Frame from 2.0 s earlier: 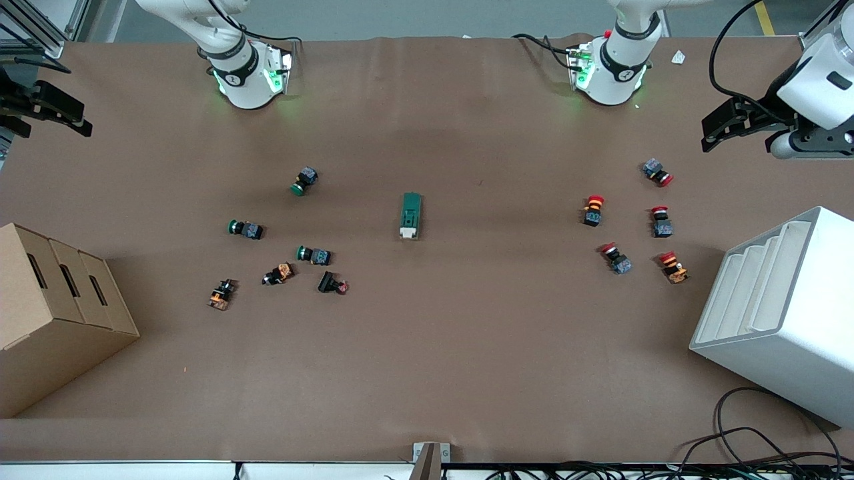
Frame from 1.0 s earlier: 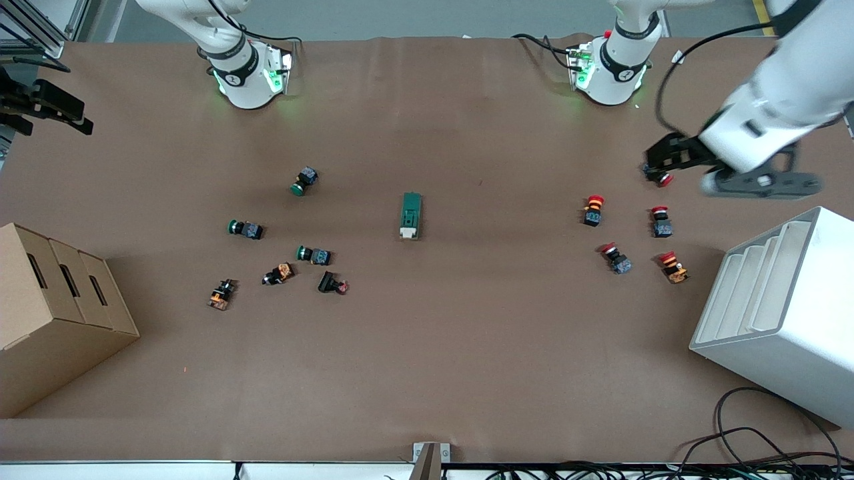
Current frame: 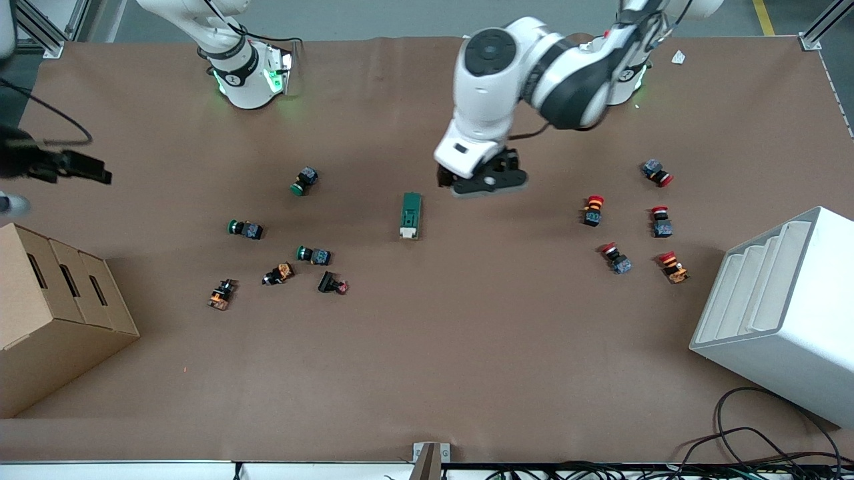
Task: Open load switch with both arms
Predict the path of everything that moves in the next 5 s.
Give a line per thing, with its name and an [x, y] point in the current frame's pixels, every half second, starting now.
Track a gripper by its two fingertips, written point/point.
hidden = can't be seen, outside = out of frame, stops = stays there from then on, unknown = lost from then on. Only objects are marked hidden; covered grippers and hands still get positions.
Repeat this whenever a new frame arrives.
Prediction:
robot's left gripper: [453, 191]/[495, 185] [410, 171]/[447, 165] [401, 171]/[435, 165] [389, 172]/[422, 171] [395, 187]/[427, 188] [393, 192]/[425, 194] stops
robot's right gripper: [61, 180]/[111, 180] [99, 206]/[143, 210] [196, 202]/[234, 224] [310, 200]/[333, 233] [370, 209]/[381, 243] [393, 204]/[400, 237] [402, 201]/[407, 234] [403, 192]/[409, 226] [398, 177]/[405, 211] [401, 171]/[409, 205] [404, 165]/[413, 198]

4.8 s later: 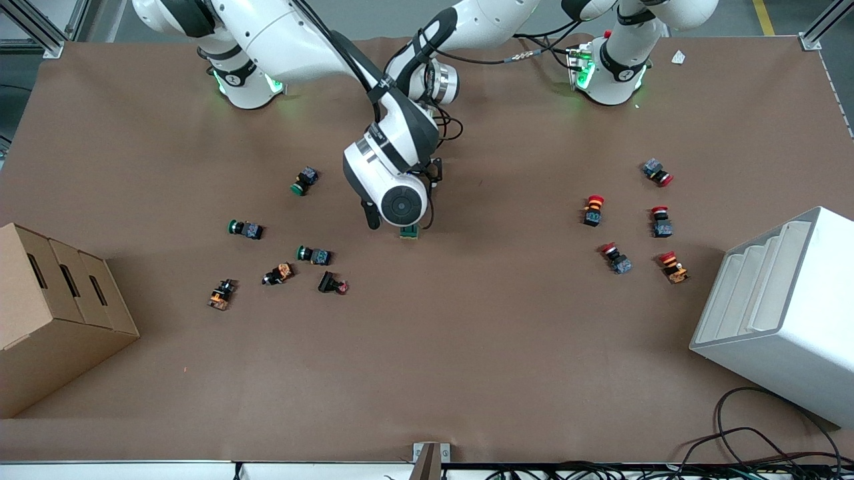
robot's left gripper: [397, 194]/[429, 197] [397, 194]/[428, 196] [397, 194]/[428, 196] [397, 193]/[428, 196] [393, 188]/[425, 189] [391, 174]/[426, 169] [413, 177]/[455, 170] [509, 184]/[561, 176] [615, 199]/[669, 188] [705, 179]/[762, 174] [712, 169]/[769, 166]
robot's right gripper: [403, 167]/[412, 201] [404, 164]/[412, 197] [404, 163]/[412, 196] [398, 173]/[409, 206] [317, 209]/[345, 237] [212, 236]/[254, 250] [123, 245]/[170, 248] [103, 241]/[151, 245] [93, 236]/[141, 240] [87, 233]/[136, 237] [89, 221]/[139, 224]

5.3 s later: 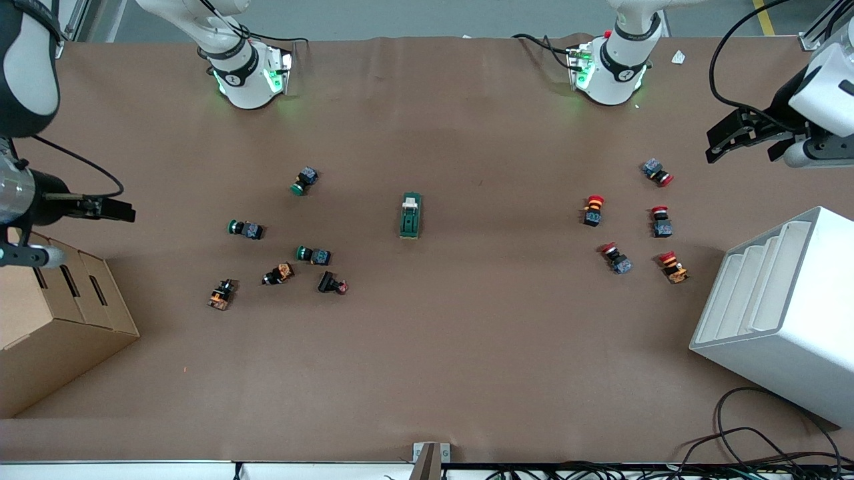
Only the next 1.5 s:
robot's right gripper: [81, 213]/[133, 216] [68, 179]/[121, 183] [56, 148]/[111, 153] [54, 142]/[108, 146]

